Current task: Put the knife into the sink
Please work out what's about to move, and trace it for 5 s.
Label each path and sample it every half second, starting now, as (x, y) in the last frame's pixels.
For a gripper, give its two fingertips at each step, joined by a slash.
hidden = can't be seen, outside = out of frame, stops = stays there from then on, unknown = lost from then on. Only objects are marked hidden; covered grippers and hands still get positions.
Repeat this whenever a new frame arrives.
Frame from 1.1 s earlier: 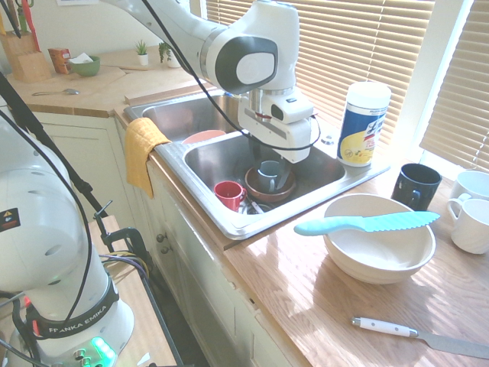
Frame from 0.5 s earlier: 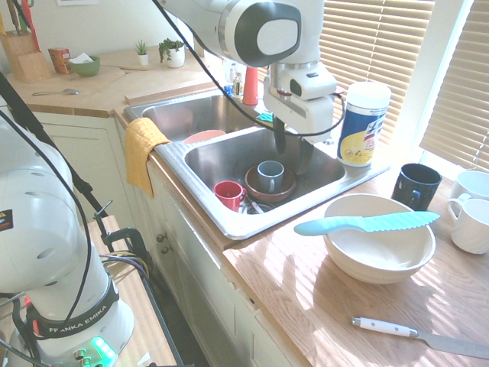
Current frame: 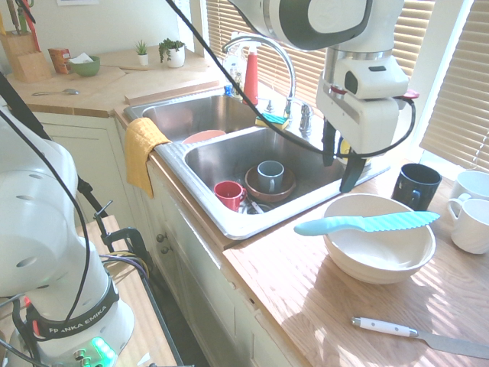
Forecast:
light blue plastic knife: (367, 223) (367, 223) (367, 223) (367, 225) (369, 226) (369, 200) (339, 167) (284, 144) (265, 162) (264, 181) (268, 197)
gripper: (348, 192)/(331, 167) (356, 228)/(339, 198) (363, 241)/(345, 209) (362, 238)/(349, 217) (357, 233)/(353, 226) (366, 208)/(362, 201) (348, 160)/(344, 155) (282, 137)/(277, 135) (268, 170)/(262, 168) (264, 185)/(258, 183) (267, 202)/(262, 200)

